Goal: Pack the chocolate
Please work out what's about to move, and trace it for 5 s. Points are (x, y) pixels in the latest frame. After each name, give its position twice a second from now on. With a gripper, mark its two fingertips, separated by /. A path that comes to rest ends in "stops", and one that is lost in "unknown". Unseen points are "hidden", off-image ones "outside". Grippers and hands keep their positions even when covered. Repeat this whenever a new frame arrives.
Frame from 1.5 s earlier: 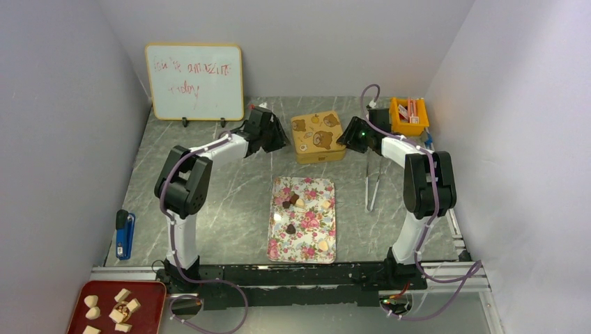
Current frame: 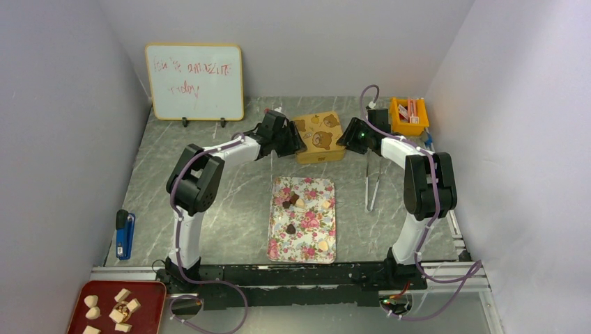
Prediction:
robot's left gripper: (295, 152)/(306, 148) (296, 152)/(307, 148) (297, 153)/(307, 149) (298, 153)/(307, 149) (298, 153)/(307, 149) (297, 154)/(310, 150) (297, 155)/(310, 151) (290, 153)/(304, 149) (277, 137)/(290, 132) (269, 151)/(279, 146) (278, 155)/(288, 150)
robot's right gripper: (338, 143)/(347, 147) (338, 144)/(348, 148) (338, 145)/(347, 149) (339, 146)/(346, 150) (340, 146)/(346, 150) (337, 145)/(346, 150) (335, 147)/(346, 152) (333, 143)/(346, 148) (338, 140)/(351, 144) (349, 137)/(358, 140) (346, 139)/(351, 142)

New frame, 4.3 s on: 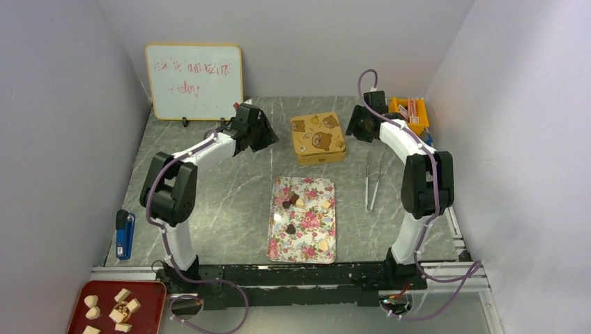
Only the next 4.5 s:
yellow tin with bear lid: (318, 138) (318, 138) (318, 138) (313, 139) (307, 139) stops
robot's left gripper: (268, 145)/(278, 140) (273, 158)/(283, 153) (284, 153)/(294, 148) (279, 153)/(289, 148) (271, 152)/(281, 147) (269, 153)/(279, 148) (268, 158)/(279, 153) (268, 158)/(279, 154) (264, 158)/(275, 154) (244, 133)/(257, 131)
robot's right gripper: (347, 134)/(358, 138) (348, 140)/(354, 142) (344, 140)/(349, 143) (339, 142)/(344, 143) (333, 150)/(338, 151) (331, 150)/(337, 152) (331, 152)/(336, 153) (332, 152)/(338, 153) (339, 149)/(345, 151) (344, 127)/(355, 128)

